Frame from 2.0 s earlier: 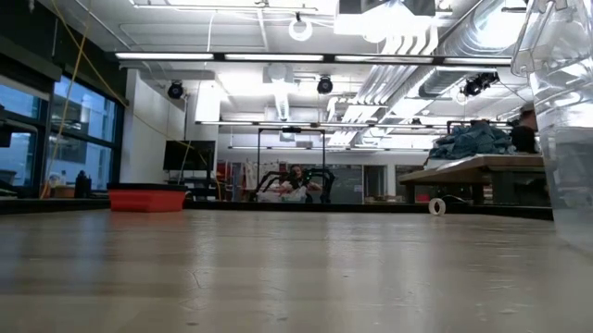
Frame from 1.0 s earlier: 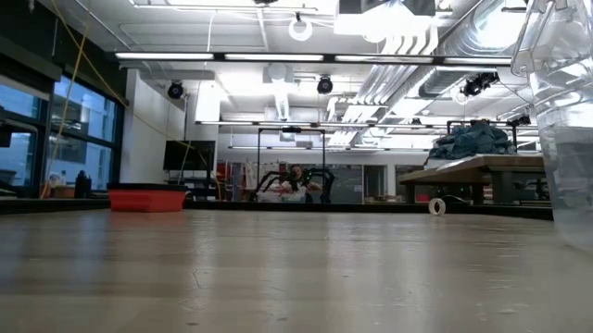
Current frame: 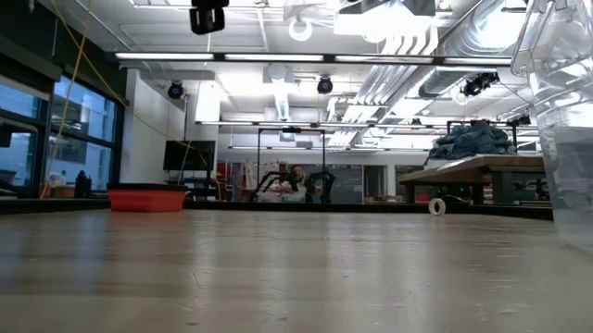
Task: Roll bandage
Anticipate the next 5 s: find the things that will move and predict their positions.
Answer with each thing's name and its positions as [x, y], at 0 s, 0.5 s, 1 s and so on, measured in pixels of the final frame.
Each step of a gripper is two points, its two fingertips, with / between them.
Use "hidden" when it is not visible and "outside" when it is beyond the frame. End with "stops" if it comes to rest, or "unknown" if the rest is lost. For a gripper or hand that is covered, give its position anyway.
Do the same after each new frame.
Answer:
robot's left gripper: outside outside outside outside outside outside outside outside outside outside [227, 16]/[227, 16]

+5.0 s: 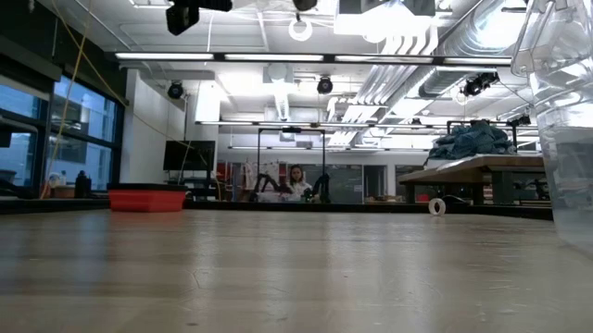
rolled blue bandage: hidden hidden hidden hidden hidden hidden [271, 8] [265, 35] [300, 59] [302, 54] [309, 39]
clear plastic bag: hidden hidden hidden hidden hidden hidden [271, 8] [267, 34] [297, 54] [300, 47] [306, 34]
robot's left gripper: [227, 16]/[227, 16] [198, 31]/[199, 25] outside outside outside outside outside [247, 18]/[247, 18] [286, 47]/[286, 47] [286, 34]/[286, 34] [290, 24]/[290, 24]

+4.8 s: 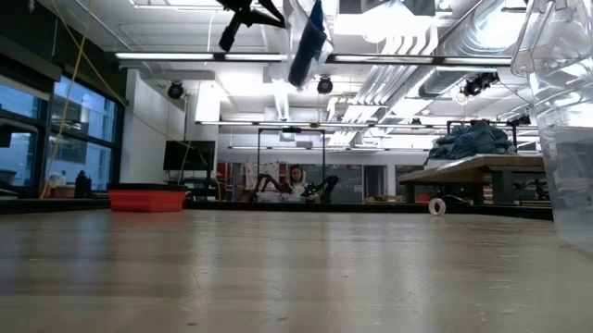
rolled blue bandage: [309, 43] [309, 32] [306, 34] [333, 27] [348, 22] [392, 14] hidden hidden hidden hidden hidden
clear plastic bag: [306, 38] [307, 29] [304, 27] [322, 22] [332, 17] [368, 9] hidden hidden hidden hidden hidden
robot's left gripper: [289, 26]/[289, 26] [294, 12]/[294, 12] [297, 9]/[297, 9] [293, 24]/[293, 24] [293, 21]/[293, 20] [283, 22]/outside [274, 85]/[284, 55] [251, 139]/[265, 110] [261, 128]/[273, 98] stops

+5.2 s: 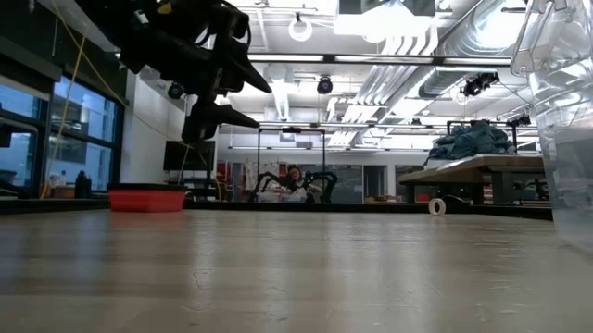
clear plastic bin: [573, 122] [521, 126] [469, 129] [415, 134] [358, 140] [301, 147] [265, 147] [271, 155] [277, 159] [290, 158] [299, 157]
rolled blue bandage: hidden hidden hidden [445, 120] [387, 137] [329, 155] [293, 160] [304, 167] [312, 170] [324, 167] [331, 163]
clear plastic bag: hidden hidden hidden [419, 108] [367, 123] [315, 138] [281, 145] [291, 154] [298, 158] [309, 155] [316, 152]
robot's left gripper: [259, 127]/[271, 96] [259, 126]/[271, 95] [245, 126]/[255, 91] [212, 147]/[223, 116] [194, 169]/[207, 149] [186, 172]/[199, 160] [162, 160]/[176, 153] [195, 146]/[208, 135] [188, 135]/[202, 120] [180, 82]/[192, 66] [170, 91]/[182, 77]
robot's right gripper: outside outside outside [551, 143]/[551, 143] [450, 157]/[450, 157] [456, 138]/[456, 138] [385, 144]/[385, 144] [361, 138]/[361, 138] [342, 131]/[342, 131] [332, 139]/[332, 139] [333, 128]/[333, 128]

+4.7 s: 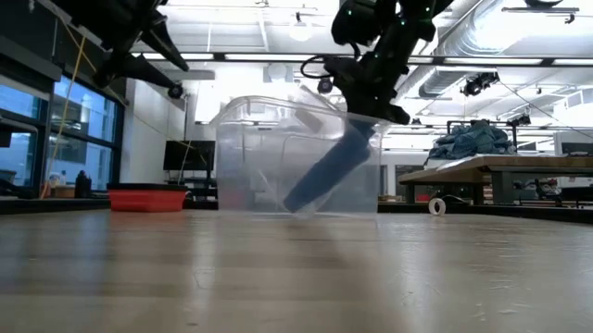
robot's left gripper: [176, 86]/[188, 71] [166, 95]/[178, 82] [164, 97]/[176, 84] [190, 59]/[193, 40] [167, 54]/[167, 54] [162, 69]/[162, 69] [152, 138]/[152, 138] stops
robot's right gripper: [344, 141]/[344, 141] [333, 122]/[333, 122] [289, 56]/[289, 56] [398, 56]/[398, 56] [413, 42]/[413, 42] [411, 37]/[411, 37] [409, 63]/[409, 63] [464, 39]/[464, 39] [471, 81]/[471, 81] [469, 116]/[469, 116] [469, 118]/[469, 118]

